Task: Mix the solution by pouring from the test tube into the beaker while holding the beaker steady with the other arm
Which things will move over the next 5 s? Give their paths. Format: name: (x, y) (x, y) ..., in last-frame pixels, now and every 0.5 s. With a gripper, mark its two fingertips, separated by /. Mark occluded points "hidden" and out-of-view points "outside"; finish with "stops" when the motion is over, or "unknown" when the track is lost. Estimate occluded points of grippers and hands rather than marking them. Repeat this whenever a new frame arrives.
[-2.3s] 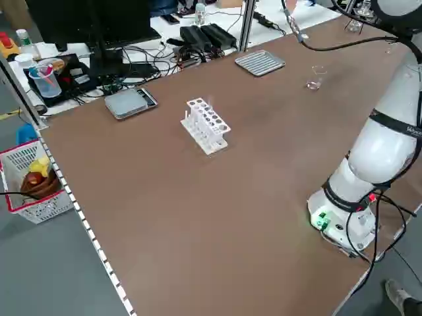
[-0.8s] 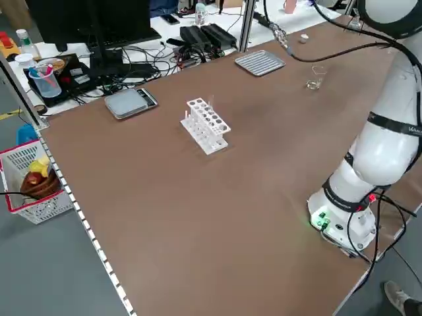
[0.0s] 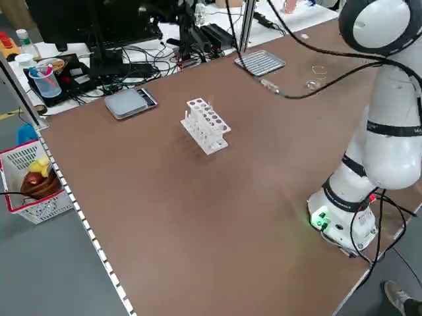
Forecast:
robot's left gripper: (190, 34)/(161, 34) (192, 61)/(170, 59) (197, 86)/(180, 82) (203, 95)/(189, 88) (210, 104)/(198, 96) (214, 104)/(204, 96) (217, 102)/(209, 96) (216, 102)/(209, 96) (215, 101)/(211, 98) (215, 101)/(212, 98) (215, 98)/(212, 95)
robot's right gripper: outside (337, 19)/(349, 20) (327, 31)/(340, 33) (323, 46)/(337, 49) (323, 57)/(336, 62) (320, 68)/(334, 73) (318, 72)/(331, 78) (316, 70)/(328, 76) (314, 70)/(326, 77) (314, 76)/(326, 82) (313, 78)/(326, 84)

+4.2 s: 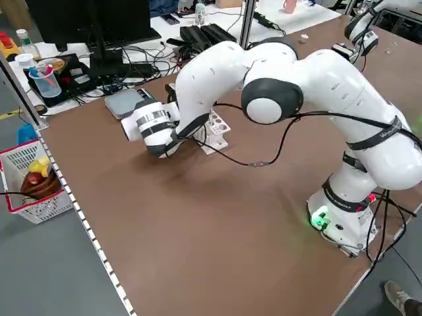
clear glass test tube: (210, 113) (210, 111) (210, 108) (211, 104) (211, 101) (211, 97) (212, 92) (215, 84) (219, 75) (227, 70) (237, 67)
robot's left gripper: (215, 101)/(212, 98) (215, 100)/(212, 97) (215, 96)/(212, 93) (215, 91)/(212, 88) (217, 87)/(214, 84) (218, 83)/(215, 81) (218, 78)/(215, 75) (219, 73)/(216, 70) (226, 63)/(224, 61) (243, 57)/(240, 55) (246, 59)/(243, 57)
robot's right gripper: (314, 74)/(326, 80) (314, 76)/(326, 83) (313, 78)/(326, 85) (313, 80)/(325, 86) stops

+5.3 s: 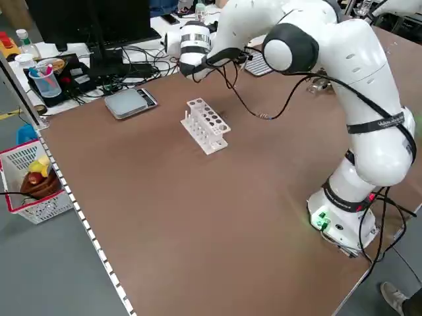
clear glass test tube: (243, 65) (260, 61) (277, 57) (294, 53) (304, 56) (307, 59) (306, 62) (304, 65) (305, 67) stops
robot's left gripper: (251, 57)/(249, 55) (261, 52)/(259, 50) (283, 50)/(281, 48) (302, 45)/(300, 42) (315, 48)/(313, 46) (317, 47)/(315, 46) (318, 51)/(316, 49) (317, 53)/(314, 51) (316, 57)/(313, 56) (317, 60)/(314, 58) (317, 62)/(314, 61)

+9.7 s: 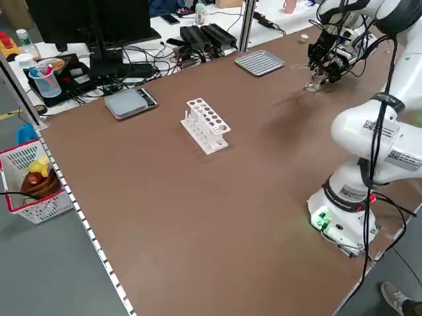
clear glass test tube: (306, 66) (306, 66) (305, 65) (306, 65) (308, 65) (310, 64) (306, 63) (285, 56) (263, 49) (246, 45) (247, 50)
robot's left gripper: (309, 71)/(306, 69) (307, 70)/(305, 68) (307, 70)/(304, 67) (308, 70)/(305, 67) (311, 70)/(308, 67) (309, 69)/(306, 67) (312, 69)/(309, 66) (300, 55)/(297, 53) (280, 40)/(277, 38) (257, 41)/(255, 39) (252, 47)/(250, 44)

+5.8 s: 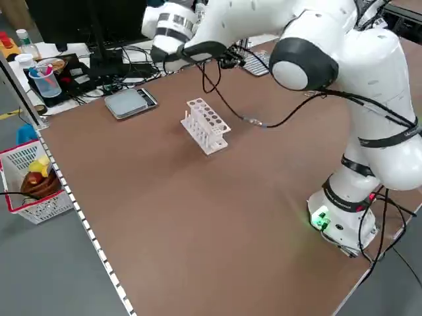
clear glass test tube: (233, 68) (224, 80) (215, 92) (212, 99) (211, 102) (210, 103) (210, 104) (210, 106) (209, 108) (209, 110) (209, 112)
robot's left gripper: (244, 62)/(243, 58) (236, 75)/(235, 71) (227, 82)/(225, 77) (225, 84)/(223, 80) (224, 88)/(222, 84) (225, 87)/(223, 83) (222, 85)/(219, 81) (221, 85)/(219, 81) (221, 86)/(218, 82) (220, 89)/(217, 85) (220, 89)/(217, 86)
robot's right gripper: (318, 60)/(329, 66) (323, 55)/(335, 59) (322, 44)/(332, 48) (322, 34)/(330, 38) (323, 25)/(327, 29) (330, 10)/(330, 11) outside outside outside outside outside

